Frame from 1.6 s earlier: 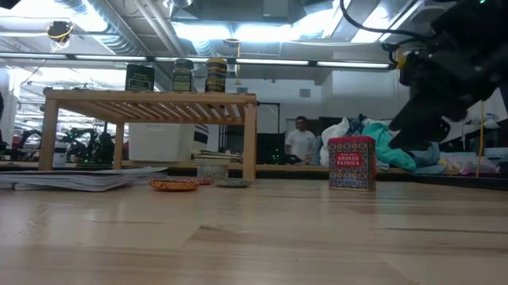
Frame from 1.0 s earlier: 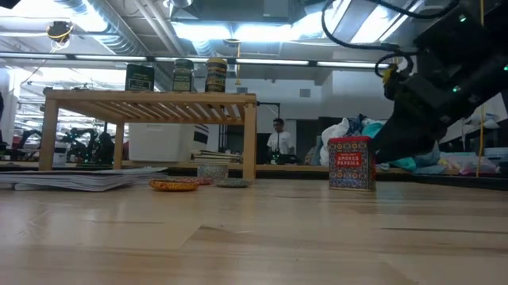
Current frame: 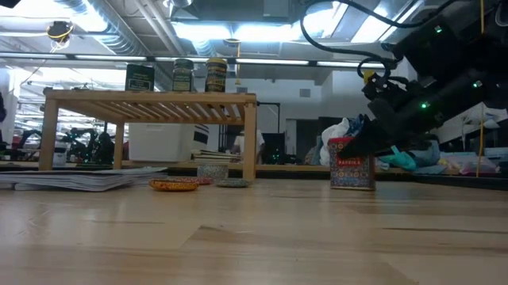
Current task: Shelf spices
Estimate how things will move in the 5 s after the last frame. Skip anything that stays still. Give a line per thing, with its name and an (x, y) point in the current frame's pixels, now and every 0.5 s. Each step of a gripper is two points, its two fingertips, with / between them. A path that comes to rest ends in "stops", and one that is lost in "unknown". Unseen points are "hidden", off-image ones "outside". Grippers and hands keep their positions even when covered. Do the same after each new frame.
red smoked paprika tin: (352, 163) (324, 126) (295, 88) (270, 59) (253, 67) (245, 77) (246, 82) (245, 81) (241, 78) (239, 77) (236, 76)
robot's right gripper: (341, 151)/(348, 153) (320, 126)/(327, 130) (278, 76)/(283, 82) (270, 38)/(273, 45) (249, 49)/(250, 56) (243, 63)/(245, 69) (242, 63)/(246, 71) (242, 63)/(246, 70) (238, 55)/(241, 61) (230, 65)/(234, 72) (230, 64)/(234, 71)

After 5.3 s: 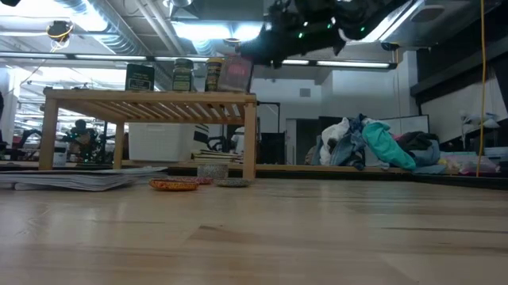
robot's left gripper: outside outside outside outside outside outside outside outside outside outside (22, 9)/(22, 9)
robot's right gripper: (237, 45)/(241, 53) (251, 15)/(255, 24) outside outside outside outside outside outside outside outside outside

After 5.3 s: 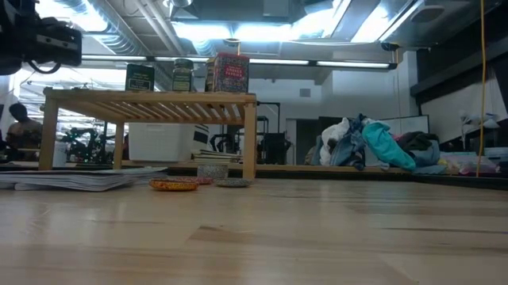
robot's left gripper: outside outside outside outside (134, 13)/(134, 13) (127, 29)/(127, 29) (122, 40)/(122, 40) (111, 39)/(111, 39) (92, 30)/(92, 30) (88, 40)/(88, 40) (85, 44)/(85, 44)
robot's right gripper: outside outside outside outside outside outside outside outside outside/(404, 21) (435, 26)/(402, 54) (428, 54)/(400, 81)

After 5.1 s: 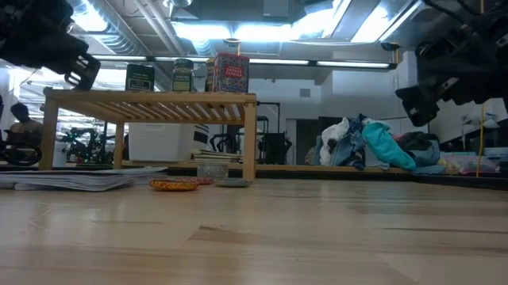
robot's left gripper: (84, 48)/(84, 48) (66, 93)/(66, 93) (64, 96)/(64, 96) (64, 95)/(64, 95) (58, 94)/(58, 94) (54, 93)/(54, 93) (85, 96)/(85, 96) stops
robot's right gripper: (427, 61)/(401, 87) (431, 79)/(406, 105) (433, 71)/(407, 97) (453, 20)/(418, 48) (453, 26)/(418, 54) stops

